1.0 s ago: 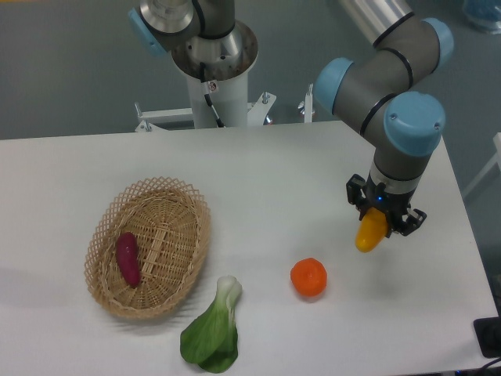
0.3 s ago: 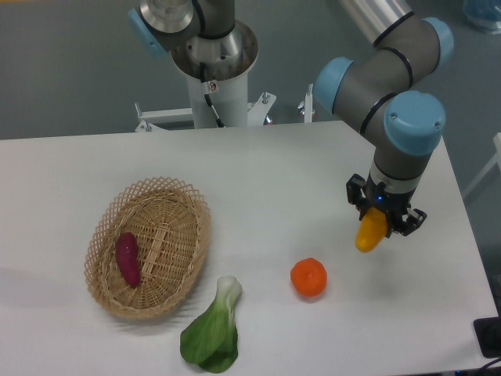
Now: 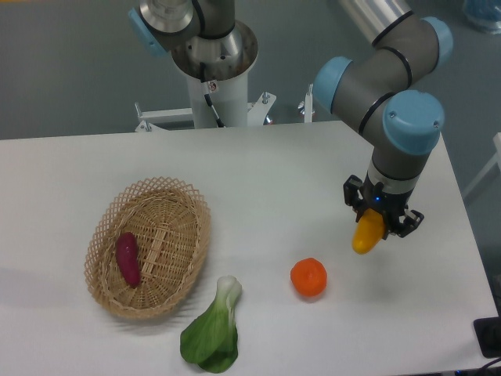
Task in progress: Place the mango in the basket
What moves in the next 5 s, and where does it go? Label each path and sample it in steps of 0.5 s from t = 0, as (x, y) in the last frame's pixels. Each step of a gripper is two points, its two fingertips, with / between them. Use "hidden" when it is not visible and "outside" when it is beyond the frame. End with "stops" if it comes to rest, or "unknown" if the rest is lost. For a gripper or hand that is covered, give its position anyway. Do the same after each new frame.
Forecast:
yellow mango: (373, 226) (345, 238) (287, 245) (230, 236) (186, 220) (166, 214) (169, 221) (167, 218) stops
gripper: (383, 231)/(366, 221) (354, 244)/(339, 234) (294, 251)/(280, 240) (231, 246)/(218, 234) (188, 227)/(177, 214) (170, 220)/(159, 206) (173, 228)/(149, 199) (223, 235)/(191, 208) (293, 253)/(255, 229) (346, 240)/(307, 215) (388, 229)/(350, 204)

